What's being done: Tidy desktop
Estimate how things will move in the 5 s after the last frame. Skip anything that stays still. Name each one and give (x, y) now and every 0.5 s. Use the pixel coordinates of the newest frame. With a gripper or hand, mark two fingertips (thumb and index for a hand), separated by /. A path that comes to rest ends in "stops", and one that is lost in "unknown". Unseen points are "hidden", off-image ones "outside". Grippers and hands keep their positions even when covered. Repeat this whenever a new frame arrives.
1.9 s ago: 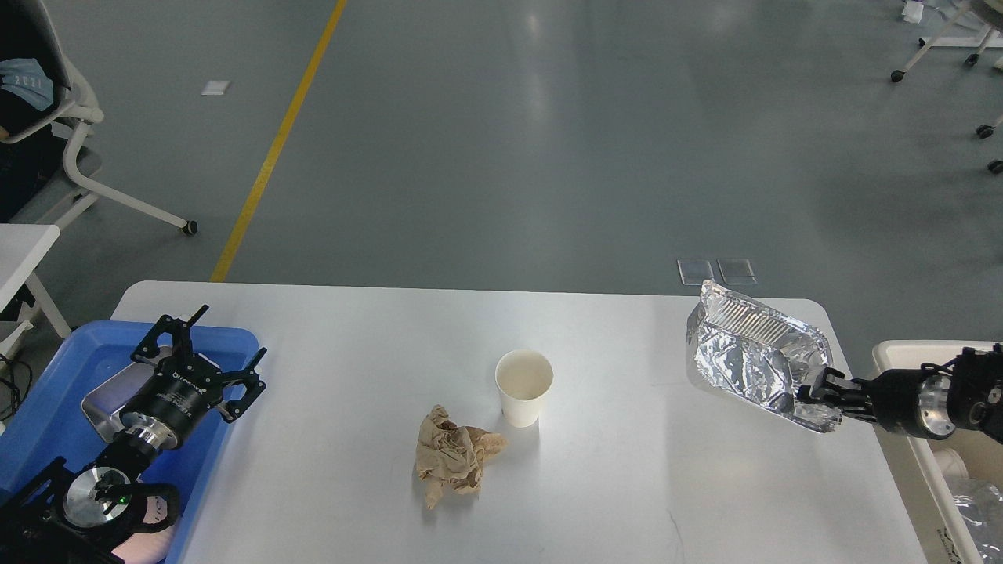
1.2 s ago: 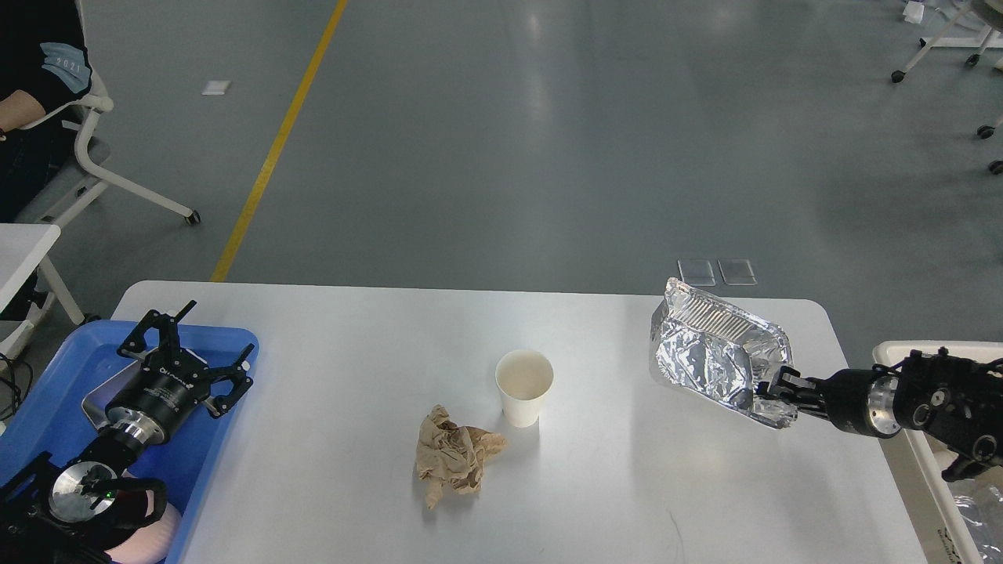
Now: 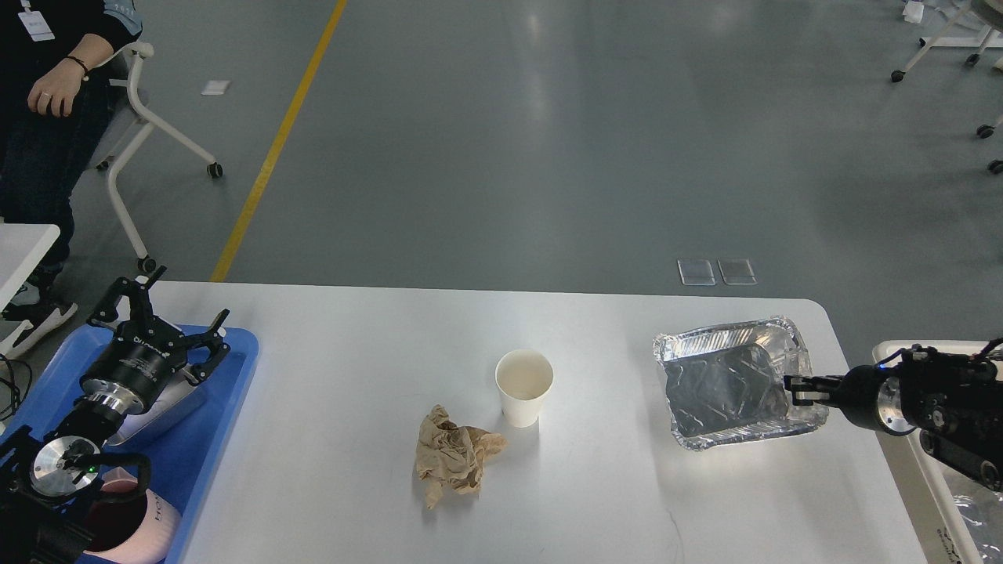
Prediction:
aluminium foil tray: (738, 384) (741, 403) (705, 392) (683, 383) (680, 380) (681, 376) (679, 367) (677, 360) (678, 357) (679, 357) (677, 366)
robot's left gripper: (168, 271)/(224, 310) (178, 273)/(230, 315) (171, 276)/(223, 318) (171, 275)/(222, 318) (174, 269)/(218, 314) (239, 264)/(243, 316) (160, 295)/(124, 342) outside outside (214, 284)/(151, 298) (401, 324)/(344, 326)
robot's right gripper: (777, 373)/(777, 373) (800, 393)/(800, 393) (752, 392)/(752, 392) (726, 381)/(726, 381) (725, 381)/(725, 381) (729, 378)/(729, 378) (724, 368)/(724, 368) (721, 362)/(721, 362) (723, 360)/(723, 360) (722, 358)/(722, 358) (720, 371)/(720, 371)

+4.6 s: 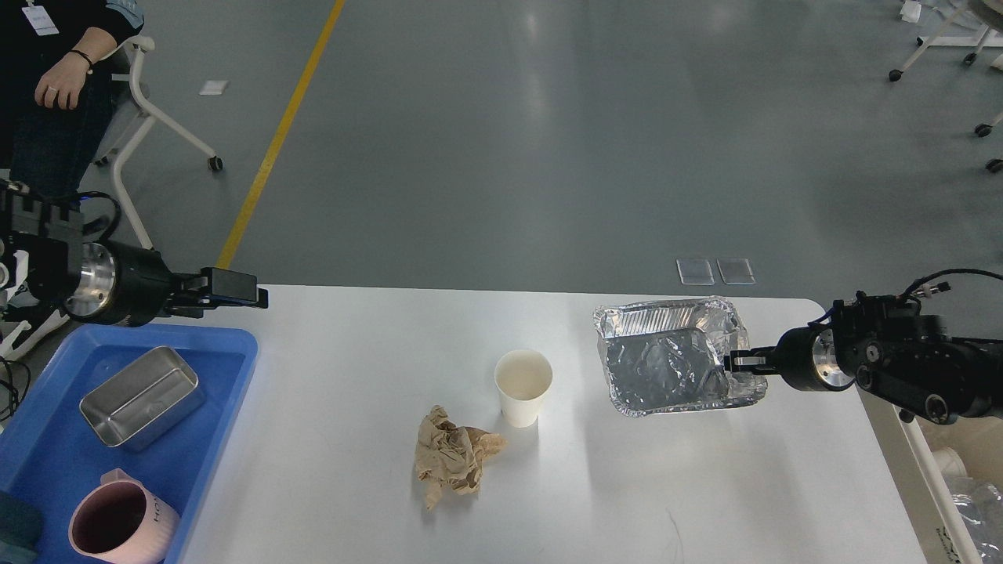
aluminium foil tray: (679, 357) (677, 368) (679, 371) (682, 368) (682, 365) (687, 365) (688, 362) (683, 357) (673, 353) (635, 343) (627, 325)
white paper cup: (523, 387) (523, 387) (523, 387) (521, 386) (502, 376) (487, 364) (472, 337) (477, 196) (541, 129) (617, 198) (601, 221)
robot's left gripper: (261, 289)/(200, 299) (431, 330)/(375, 332) (499, 342)/(443, 346) (508, 359)/(471, 360) (474, 365)/(473, 365) (465, 355)/(465, 355) (446, 336)/(446, 336) (373, 176)/(373, 176) (516, 115)/(516, 115) (588, 182)/(588, 182) (575, 206)/(575, 206)
robot's right gripper: (723, 361)/(723, 361) (723, 371)/(723, 371) (724, 372)/(724, 372) (726, 369)/(726, 369) (726, 367)/(726, 367) (730, 368)/(730, 368) (733, 366)/(733, 366) (730, 362)/(730, 362) (721, 360)/(721, 360) (675, 359)/(675, 359) (678, 343)/(678, 343)

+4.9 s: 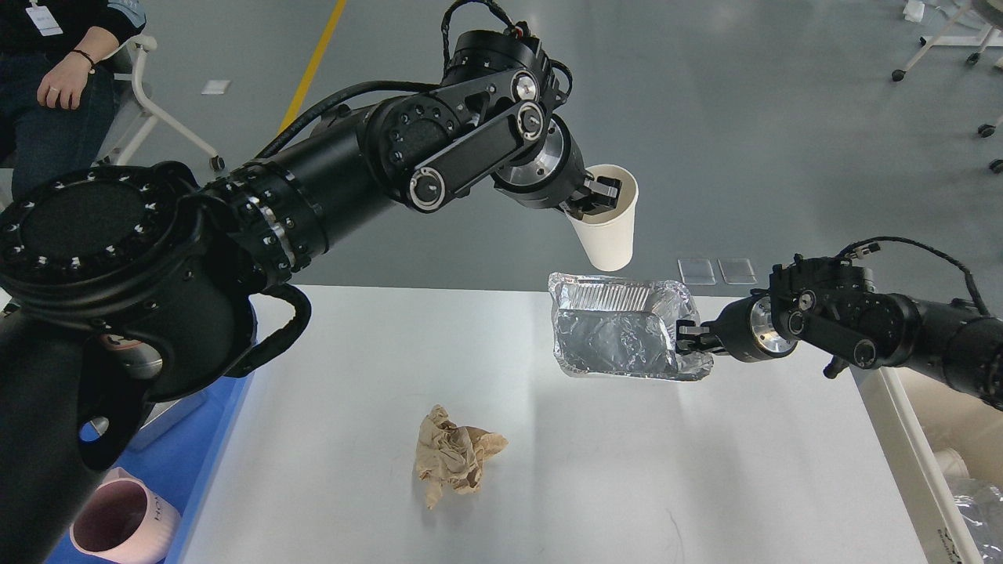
aluminium foil tray: (628, 327) (622, 313) (598, 320) (566, 317) (550, 299) (547, 295) (546, 297) (545, 299) (565, 298) (570, 294) (576, 283)
white paper cup: (605, 216) (584, 247) (576, 256) (574, 265) (567, 273) (569, 275) (577, 273) (586, 271) (607, 273) (614, 269) (621, 260)
robot's left gripper: (576, 202)/(576, 202) (556, 234)/(556, 234) (550, 245)/(550, 245) (547, 253)/(547, 253) (543, 259)/(543, 259) (549, 256)/(527, 254) (574, 246)/(509, 245) (601, 210)/(535, 221) (543, 194)/(488, 207) (295, 214)/(246, 227) outside
robot's right gripper: (676, 345)/(676, 345) (675, 327)/(675, 327) (643, 335)/(643, 335) (616, 332)/(616, 332) (596, 312)/(596, 312) (595, 311)/(595, 311) (594, 312)/(594, 312) (597, 312)/(597, 312) (616, 313)/(616, 313) (622, 312)/(622, 312) (629, 301)/(629, 301)

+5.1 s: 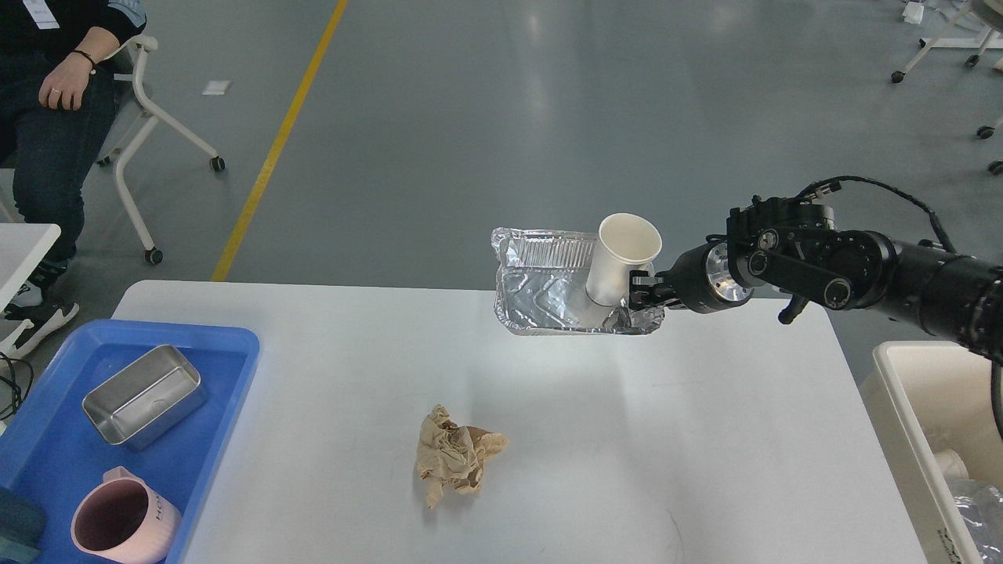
crumpled brown paper: (454, 454) (454, 454) (454, 454) (454, 454) (454, 455) (448, 454) (427, 436) (391, 382) (281, 305) (140, 279) hidden
robot's left gripper: outside outside (316, 315)/(258, 322) (438, 389)/(382, 388) (457, 417)/(399, 414) (451, 444)/(422, 441) (413, 439)/(413, 439) (375, 384)/(375, 384) (272, 284)/(272, 284) (23, 260)/(23, 260) outside

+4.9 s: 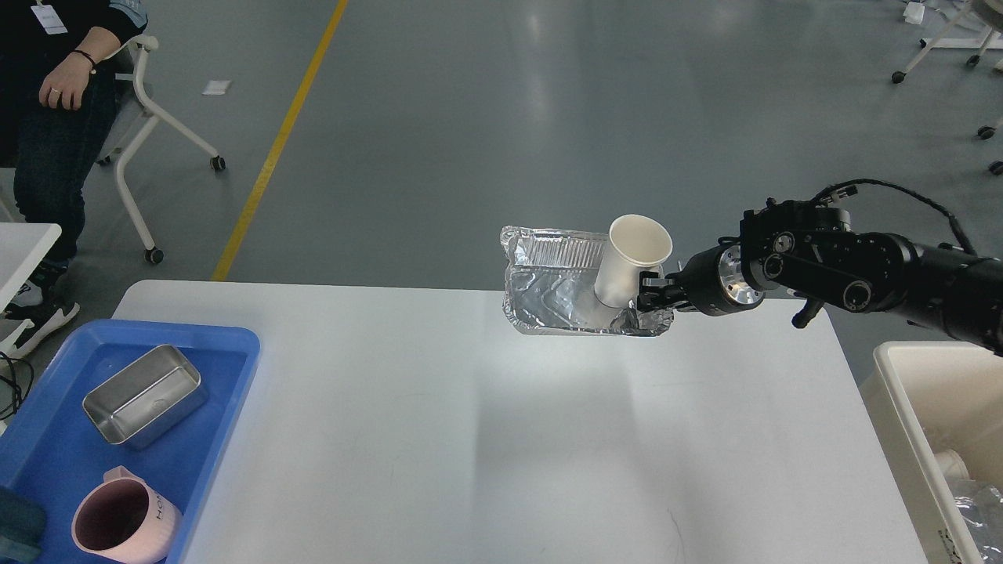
aluminium foil tray: (586, 282) (591, 281) (595, 279) (594, 280) (594, 282) (605, 280) (628, 285) (769, 287) (896, 298) hidden hidden
white paper cup: (633, 260) (638, 259) (641, 258) (641, 260) (640, 260) (647, 259) (672, 263) (832, 288) (968, 325) hidden hidden
crumpled brown paper: hidden (268, 128) (389, 132) (524, 219) (565, 267) (574, 270) (597, 272) (748, 271) (883, 279) hidden hidden
robot's left gripper: outside (164, 142)/(164, 142) (383, 107)/(383, 107) (534, 209)/(534, 209) (561, 249)/(532, 243) (582, 209)/(516, 215) (509, 94)/(483, 159) (357, 139)/(379, 203) (324, 176)/(353, 235) stops
robot's right gripper: (637, 302)/(637, 302) (641, 300)/(641, 300) (645, 301)/(645, 301) (645, 301)/(645, 301) (642, 303)/(642, 303) (654, 302)/(654, 302) (676, 306)/(676, 306) (816, 307)/(816, 307) (927, 360)/(927, 360) outside outside

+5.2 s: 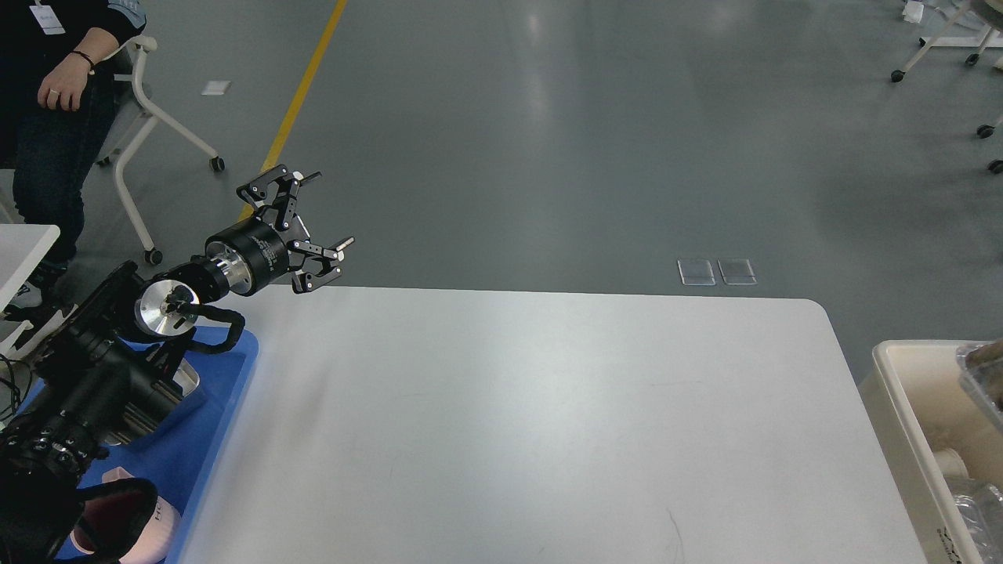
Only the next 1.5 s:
human hand: (83, 97)/(75, 110) (80, 98)/(72, 111) (101, 80)/(94, 93) (126, 59)/(120, 71)
robot's left gripper: (320, 179)/(350, 238) (304, 175)/(333, 234) (297, 159)/(327, 219) (305, 164)/(335, 223)
robot's right gripper: outside outside outside (819, 130)/(781, 188)

